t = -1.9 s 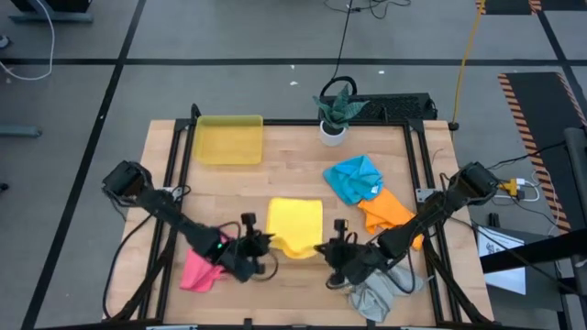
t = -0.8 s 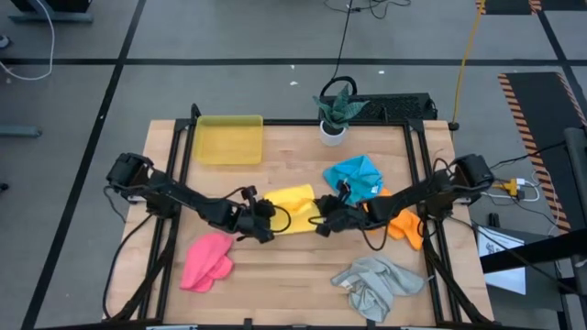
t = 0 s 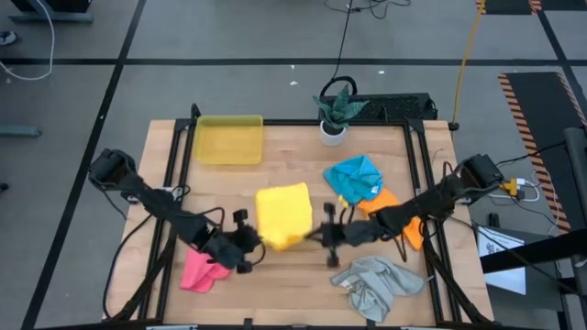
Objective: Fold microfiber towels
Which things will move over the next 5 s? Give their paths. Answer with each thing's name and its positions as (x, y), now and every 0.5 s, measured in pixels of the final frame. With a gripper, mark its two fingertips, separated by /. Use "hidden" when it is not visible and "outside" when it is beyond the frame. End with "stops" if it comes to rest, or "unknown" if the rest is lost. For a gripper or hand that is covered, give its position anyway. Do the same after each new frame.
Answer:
yellow microfiber towel: (283, 215) (287, 239) (290, 248) (292, 247) (293, 246) (293, 242) stops
robot's left gripper: (266, 240)/(266, 240) (258, 273)/(258, 274) (266, 242)/(266, 243) (271, 236)/(271, 236) (271, 253)/(271, 254) (271, 232)/(271, 233) (267, 227)/(268, 228) (272, 230)/(272, 231) (271, 228)/(272, 230) (275, 224)/(276, 232) (281, 219)/(282, 222)
robot's right gripper: (304, 237)/(304, 237) (319, 280)/(319, 280) (314, 242)/(314, 242) (318, 245)/(318, 245) (321, 262)/(321, 262) (322, 231)/(322, 231) (320, 225)/(320, 225) (321, 225)/(323, 220) (320, 243)/(320, 238) (309, 254)/(309, 252) (313, 262)/(313, 262)

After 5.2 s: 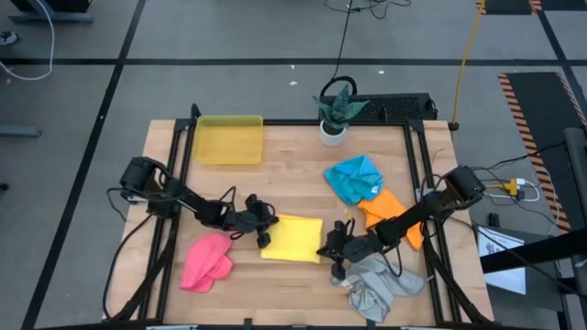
robot's left gripper: (278, 219)/(278, 221) (281, 224)/(281, 225) (284, 236)/(284, 236) (287, 237)/(287, 237) (280, 242)/(280, 242) (272, 250)/(272, 250) (271, 237)/(271, 238) (284, 220)/(284, 220) (282, 210)/(282, 211) (284, 228)/(284, 229) (282, 209)/(282, 209)
robot's right gripper: (317, 254)/(317, 254) (316, 253)/(316, 253) (313, 229)/(313, 229) (308, 248)/(308, 248) (312, 257)/(312, 257) (313, 238)/(313, 238) (316, 249)/(316, 249) (311, 237)/(311, 237) (315, 241)/(315, 241) (315, 230)/(315, 230) (315, 250)/(315, 250)

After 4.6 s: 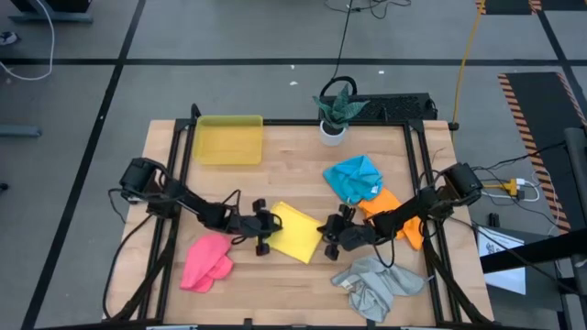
yellow microfiber towel: (294, 233) (294, 230) (295, 230) (293, 236) (290, 243) (290, 244) (289, 245) (289, 237) (288, 236) (286, 223) (286, 223)
robot's left gripper: (281, 227)/(281, 228) (283, 214)/(283, 214) (277, 225)/(277, 225) (279, 216)/(279, 217) (277, 236)/(277, 236) (274, 224)/(274, 224) (273, 232)/(273, 233) (270, 206)/(270, 207) (273, 235)/(273, 235) (275, 221)/(275, 221) (271, 243)/(271, 244)
robot's right gripper: (317, 230)/(317, 230) (312, 253)/(312, 253) (316, 232)/(316, 232) (310, 247)/(310, 247) (307, 241)/(307, 241) (313, 247)/(313, 247) (307, 248)/(307, 248) (300, 237)/(300, 237) (302, 251)/(302, 251) (303, 256)/(303, 256) (298, 244)/(298, 244)

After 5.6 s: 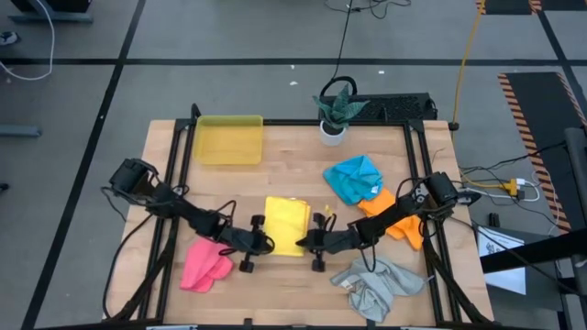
yellow microfiber towel: (286, 226) (286, 226) (285, 225) (285, 225) (285, 226) (286, 226) (290, 232) (292, 239) (294, 244) (296, 249) (298, 256)
robot's left gripper: (273, 250)/(272, 250) (272, 249)/(271, 250) (271, 252)/(268, 261) (270, 247)/(267, 257) (269, 253)/(268, 253) (270, 253)/(270, 253) (272, 252)/(269, 261) (281, 241)/(279, 251) (279, 250)/(276, 260) (284, 247)/(281, 257) (283, 259)/(279, 269)
robot's right gripper: (296, 244)/(296, 244) (299, 244)/(299, 244) (299, 256)/(298, 246) (302, 250)/(301, 244) (302, 252)/(301, 245) (303, 253)/(301, 244) (303, 251)/(303, 250) (306, 266)/(306, 266) (311, 269)/(311, 269) (311, 266)/(311, 266) (316, 278)/(316, 277)

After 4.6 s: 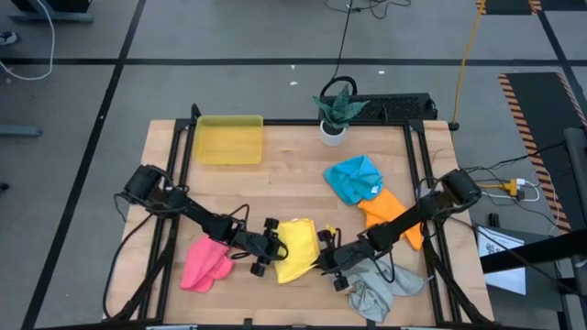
yellow microfiber towel: (296, 249) (298, 258) (299, 260) (298, 252) (297, 248) (297, 242) (296, 236) (295, 233) (294, 233) (294, 233) (298, 238)
robot's left gripper: (284, 247)/(281, 257) (284, 258)/(280, 268) (284, 251)/(281, 261) (282, 245)/(280, 255) (279, 251)/(276, 262) (283, 250)/(282, 262) (280, 228)/(282, 238) (276, 226)/(278, 236) (276, 227)/(278, 237) (276, 227)/(278, 237) (271, 230)/(273, 241)
robot's right gripper: (311, 266)/(311, 266) (316, 277)/(316, 277) (311, 253)/(311, 253) (312, 245)/(313, 245) (310, 238)/(310, 238) (309, 231)/(309, 231) (309, 228)/(309, 228) (312, 226)/(314, 220) (296, 235)/(297, 224) (295, 229)/(295, 224) (300, 239)/(300, 238)

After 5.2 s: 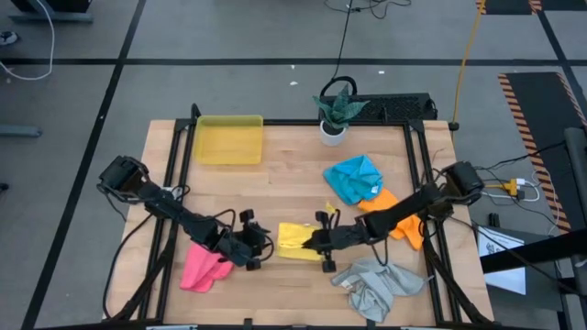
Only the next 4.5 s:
yellow microfiber towel: (300, 241) (300, 241) (300, 241) (298, 240) (296, 238) (294, 237) (293, 234) (293, 228) (292, 226) (291, 224)
robot's left gripper: (271, 232)/(272, 243) (279, 236)/(280, 247) (283, 249)/(281, 259) (278, 249)/(276, 260) (283, 251)/(281, 262) (287, 236)/(287, 246) (282, 234)/(283, 244) (286, 226)/(288, 236) (277, 220)/(281, 229) (279, 221)/(282, 231)
robot's right gripper: (302, 246)/(302, 245) (304, 239)/(304, 239) (304, 240)/(304, 239) (300, 229)/(300, 229) (298, 226)/(298, 226) (298, 226)/(298, 225) (298, 221)/(300, 214) (298, 232)/(298, 227) (297, 226)/(297, 225) (297, 216)/(297, 215)

